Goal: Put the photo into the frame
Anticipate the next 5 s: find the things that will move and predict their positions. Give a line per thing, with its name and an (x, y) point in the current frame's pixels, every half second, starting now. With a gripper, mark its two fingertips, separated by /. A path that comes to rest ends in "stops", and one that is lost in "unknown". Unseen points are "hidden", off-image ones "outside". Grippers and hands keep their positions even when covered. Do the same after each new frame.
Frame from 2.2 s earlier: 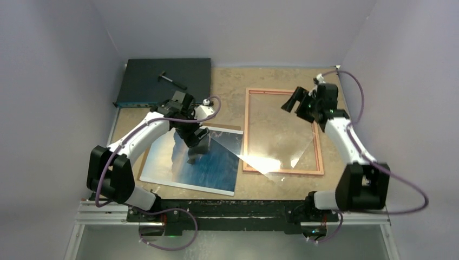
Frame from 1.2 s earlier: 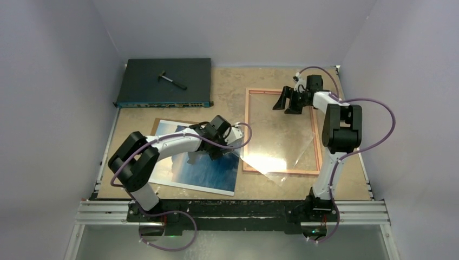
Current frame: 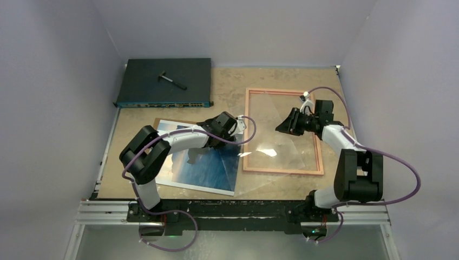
wooden picture frame: (283, 131) (283, 131) (283, 131) (283, 131) (283, 131) (283, 131) (283, 131) (283, 131) (283, 131) (281, 132) (263, 139)
blue seascape photo: (194, 157) (194, 157) (194, 157) (194, 157) (194, 157) (194, 157) (188, 157) (177, 157) (171, 157) stops
clear plastic sheet: (266, 141) (268, 137) (270, 132) (274, 127) (280, 119) (286, 112) (286, 109) (283, 108) (283, 108) (287, 109) (281, 114)
brown backing board: (191, 153) (191, 153) (191, 153) (191, 153) (191, 153) (191, 153) (186, 153) (176, 154) (171, 154) stops
robot's left gripper: (210, 127)/(217, 140) (212, 124)/(220, 140) (209, 121)/(219, 136) (209, 119)/(221, 133) (228, 128)/(238, 144) (233, 129)/(241, 145) (224, 124)/(233, 140) (209, 124)/(219, 139) (236, 112)/(250, 123) (239, 124)/(249, 130) (228, 131)/(231, 132)
robot's right gripper: (275, 129)/(278, 130) (276, 127)/(276, 127) (278, 129)/(278, 129) (293, 102)/(293, 102) (309, 90)/(309, 90) (309, 92)/(309, 92) (306, 93)/(306, 93) (301, 95)/(301, 95) (307, 92)/(307, 92) (309, 92)/(309, 92) (300, 101)/(300, 101)

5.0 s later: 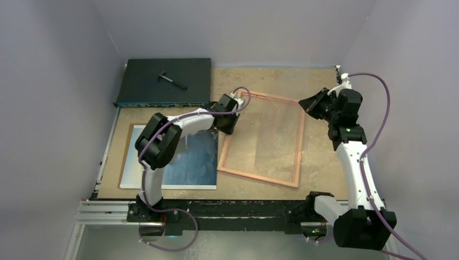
wooden picture frame: (264, 139) (261, 144) (262, 144) (260, 144) (253, 142) (253, 142) (250, 144) (247, 145) stops
blue seascape photo: (171, 157) (157, 154) stops
clear plastic sheet: (281, 113) (275, 113) (271, 113) (265, 114) (255, 110) (252, 113) (249, 136) (248, 141) stops
brown backing board: (171, 154) (164, 154) stops
robot's left gripper: (229, 131)/(232, 132) (226, 135)/(230, 136) (225, 134)/(227, 134) (224, 138)/(226, 138) (220, 123)/(223, 124) (198, 114)/(211, 118) (191, 120)/(202, 125) (196, 137)/(203, 142) (201, 139)/(206, 143) stops
robot's right gripper: (301, 101)/(301, 101) (295, 98)/(295, 98) (293, 100)/(293, 100) (282, 101)/(282, 101) (277, 94)/(277, 94) (271, 95)/(271, 95) (268, 125)/(268, 125) (270, 128)/(270, 128) (270, 130)/(270, 130) (268, 129)/(268, 129) (268, 126)/(268, 126)

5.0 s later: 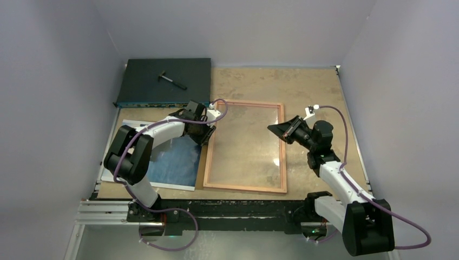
robot's right gripper: (268, 126)/(268, 126) (268, 128)/(268, 128) (267, 130)/(267, 130) (266, 128)/(266, 128) (266, 129)/(266, 129) (267, 129)/(267, 129) (269, 131)/(269, 131) (267, 137)/(271, 141) (264, 132)/(271, 137) (259, 128)/(263, 130) (254, 126)/(255, 128)

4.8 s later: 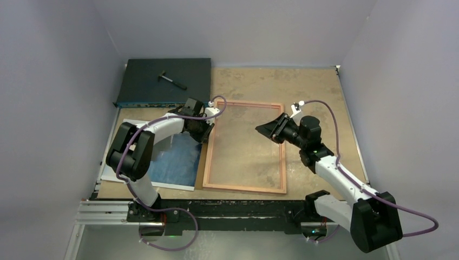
robot's left gripper: (206, 141)/(208, 142) (206, 141)/(207, 142) (205, 141)/(207, 142) (205, 141)/(206, 142) (205, 141)/(206, 142) (205, 141)/(206, 142) (205, 141)/(206, 142) (205, 141)/(206, 142) (206, 141)/(206, 142) (203, 147)/(204, 148) (205, 151)/(205, 151)
robot's right gripper: (256, 128)/(258, 130) (253, 126)/(254, 127) (253, 128)/(254, 130) (252, 133)/(260, 138) (254, 137)/(269, 142) (258, 137)/(274, 142) (261, 137)/(279, 141) (261, 136)/(279, 140) (262, 137)/(280, 141) (268, 142)/(283, 147) (276, 134)/(289, 141)

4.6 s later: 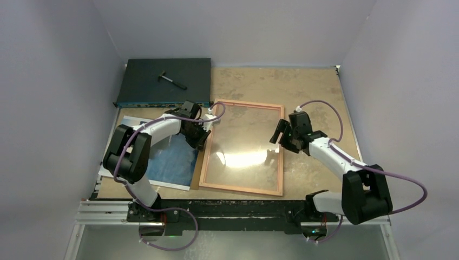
wooden picture frame: (245, 147) (249, 146) (254, 145) (259, 145) stops
blue seascape photo: (152, 152) (156, 151) (160, 151) stops
clear plastic sheet: (245, 147) (249, 146) (254, 145) (259, 145) stops
brown backing board: (159, 154) (163, 153) (167, 151) stops
robot's left gripper: (202, 149)/(203, 150) (207, 151)/(207, 152) (212, 147)/(213, 147) (220, 143)/(221, 144) (206, 122)/(208, 124) (117, 124)/(121, 125) (105, 143)/(109, 144) (113, 148)/(116, 149) (118, 147)/(121, 147) (119, 148)/(122, 148) (129, 148)/(132, 149)
robot's right gripper: (271, 140)/(285, 146) (275, 133)/(288, 141) (280, 131)/(292, 140) (287, 125)/(298, 134) (273, 107)/(288, 114) (200, 132)/(217, 132) (200, 145)/(217, 145) (201, 147)/(218, 147) (197, 144)/(213, 145) stops

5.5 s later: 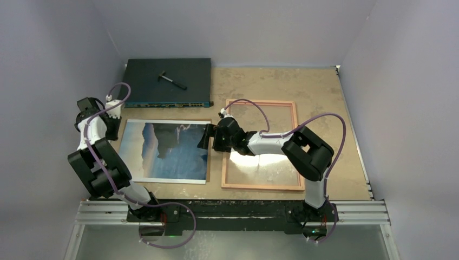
robot's left gripper: (113, 138)/(117, 138) (114, 149)/(117, 150) (117, 151)/(120, 152) (124, 149)/(126, 149) (127, 148)/(129, 148) stops
robot's right gripper: (200, 145)/(215, 148) (200, 145)/(215, 147) (199, 146)/(214, 148) (196, 146)/(211, 148) (198, 149)/(213, 151) (196, 179)/(211, 178) (195, 184)/(210, 183) (194, 181)/(209, 184) (192, 177)/(206, 182) (193, 173)/(206, 177) (196, 179)/(210, 182)

